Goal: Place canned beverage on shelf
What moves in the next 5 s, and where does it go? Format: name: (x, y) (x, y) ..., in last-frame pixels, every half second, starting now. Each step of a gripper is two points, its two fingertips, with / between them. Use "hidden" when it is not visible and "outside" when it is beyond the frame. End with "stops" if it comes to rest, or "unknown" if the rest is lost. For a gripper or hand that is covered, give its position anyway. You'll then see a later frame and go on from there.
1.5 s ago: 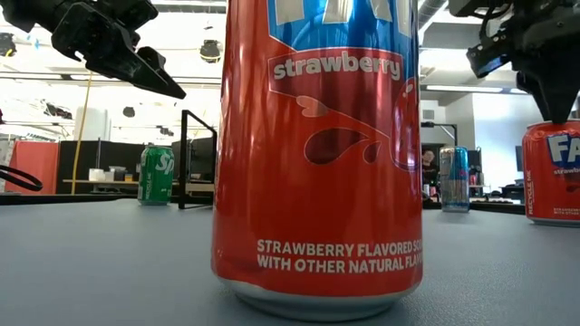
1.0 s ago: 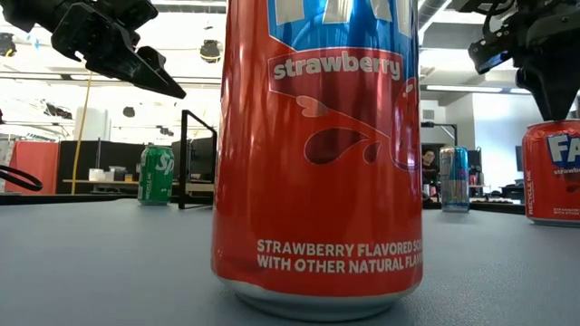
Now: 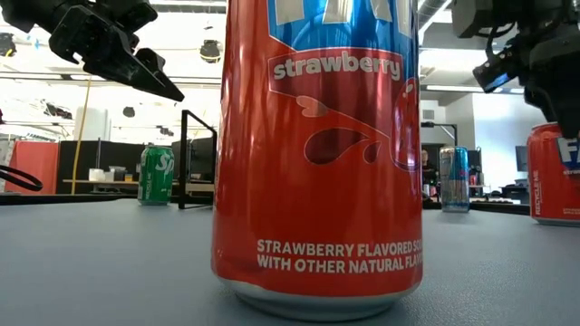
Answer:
red strawberry Fanta can: (563, 174) (562, 174) (562, 174) (517, 154) (453, 113) hidden hidden hidden hidden hidden hidden
robot's right gripper: (562, 158)/(556, 160) (555, 161)/(551, 163) (558, 171)/(554, 171) (521, 142)/(517, 149) (434, 95)/(427, 109) (353, 86)/(350, 97) (342, 126)/(348, 131) (343, 129)/(352, 134) (348, 135)/(357, 139) (346, 145)/(355, 148) (350, 147)/(359, 149)

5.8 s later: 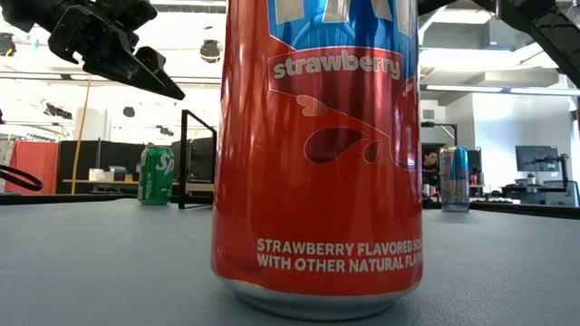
robot's right gripper: (351, 148)/(361, 150) (349, 147)/(360, 151) (347, 147)/(359, 150) (343, 146)/(355, 150) (348, 140)/(360, 143) (330, 87)/(340, 93) (309, 67)/(312, 74) (309, 104)/(309, 106) (321, 125)/(321, 125) (325, 132)/(325, 132) (327, 136)/(327, 136)

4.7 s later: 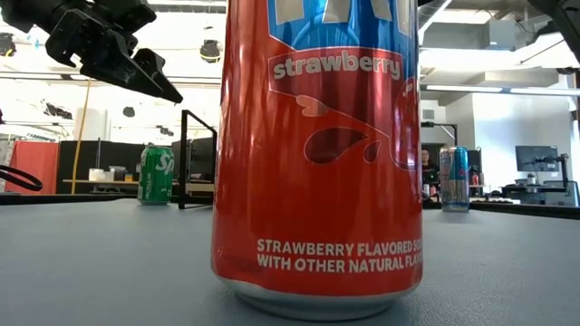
robot's left gripper: (182, 98)/(162, 94) (182, 98)/(162, 94) (182, 98)/(162, 94) (182, 98)/(162, 95) (182, 99)/(162, 95) (182, 99)/(162, 95) (180, 101)/(161, 96) (187, 93)/(172, 88) (179, 79)/(185, 82) (164, 79)/(179, 81) (159, 103)/(172, 103)
robot's right gripper: (327, 135)/(327, 135) (326, 136)/(326, 136) (327, 137)/(327, 137) (331, 138)/(331, 138) (336, 141)/(336, 141) (333, 130)/(333, 130) (356, 85)/(356, 85) (363, 61)/(363, 61) (369, 128)/(369, 128) (370, 157)/(370, 157) (358, 146)/(358, 146)

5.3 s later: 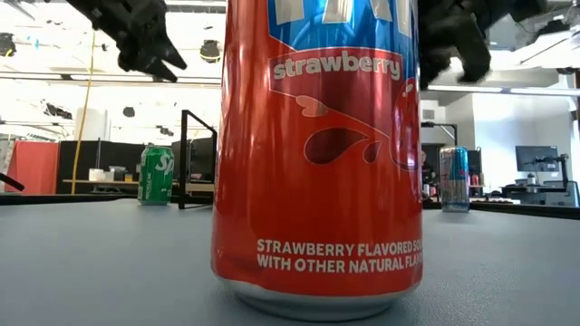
robot's left gripper: (179, 77)/(187, 67) (172, 83)/(183, 79) (161, 117)/(177, 115) (157, 134)/(172, 134) (152, 143)/(168, 144) (153, 145)/(170, 145) (153, 146)/(172, 145) (153, 151)/(172, 151) (153, 153)/(170, 152) (156, 152)/(170, 152) (166, 154)/(175, 151)
robot's right gripper: (341, 115)/(341, 115) (334, 103)/(334, 103) (331, 112)/(331, 112) (334, 117)/(334, 117) (336, 120)/(336, 120) (335, 119)/(335, 119) (333, 122)/(333, 122) (337, 118)/(337, 118) stops

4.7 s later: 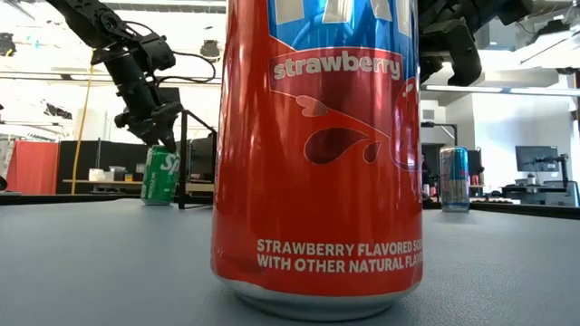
green Sprite can: (160, 175) (153, 173) (145, 172) stops
robot's left gripper: (160, 152)/(172, 152) (163, 156)/(170, 152) (148, 146)/(152, 140) (149, 143)/(147, 138) (151, 140)/(150, 134) (143, 132)/(155, 128) (147, 131)/(159, 124) (146, 135)/(159, 131) (144, 143)/(157, 139) (148, 152)/(157, 151) (138, 149)/(129, 149)
robot's right gripper: (337, 117)/(337, 117) (336, 118)/(336, 118) (337, 119)/(337, 119) (342, 125)/(342, 125) (342, 126)/(342, 126) stops

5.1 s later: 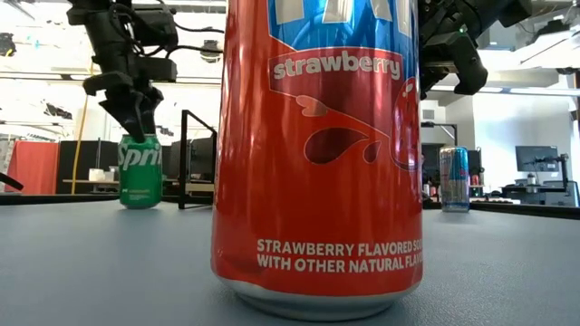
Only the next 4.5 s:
green Sprite can: (140, 171) (138, 172) (136, 173) (135, 173) (135, 173) (135, 173) (139, 173) (139, 173) (129, 161) (119, 144)
robot's left gripper: (138, 146)/(126, 146) (149, 137)/(143, 140) (144, 139)/(145, 140) (146, 133)/(157, 132) (139, 133)/(155, 132) (135, 142)/(152, 143) (136, 156)/(153, 159) (127, 158)/(141, 161) (126, 135)/(138, 136) (141, 112)/(152, 108)
robot's right gripper: (345, 130)/(345, 130) (345, 130)/(345, 130) (346, 130)/(346, 130) (346, 131)/(346, 131) (352, 151)/(352, 151) (336, 137)/(336, 137) stops

